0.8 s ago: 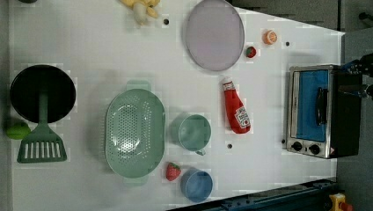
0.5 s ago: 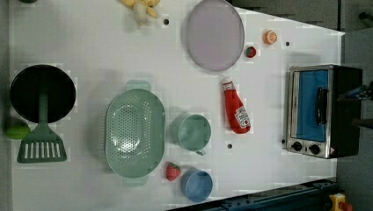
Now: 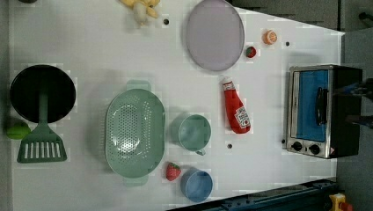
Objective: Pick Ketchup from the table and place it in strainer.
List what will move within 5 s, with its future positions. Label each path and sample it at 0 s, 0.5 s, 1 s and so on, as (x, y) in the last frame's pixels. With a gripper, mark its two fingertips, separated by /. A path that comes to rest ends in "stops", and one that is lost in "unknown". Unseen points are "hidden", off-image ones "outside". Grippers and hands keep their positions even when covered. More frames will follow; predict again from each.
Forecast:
red ketchup bottle: (236, 108) (236, 108) (236, 108) (236, 108) (236, 110) (236, 105) (253, 105) (277, 92) (260, 93) (196, 115) (145, 132)
black robot gripper: (334, 92)/(346, 119) (302, 100)/(316, 117) (269, 109)/(286, 116) (245, 109)/(262, 110) (226, 123)/(244, 121) (226, 119)/(243, 118) (242, 119)/(259, 118) (263, 109)/(280, 110) (242, 114)/(262, 115) (178, 134)/(197, 135) (125, 149)/(146, 149)

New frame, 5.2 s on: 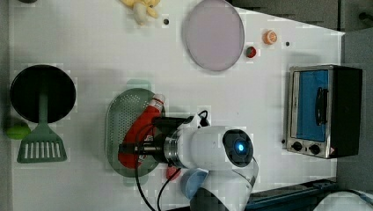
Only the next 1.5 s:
red ketchup bottle: (140, 133) (133, 131) stops
black robot gripper: (119, 149)/(140, 147) (147, 130)/(172, 137) (215, 117)/(240, 135) (303, 92)/(321, 122)

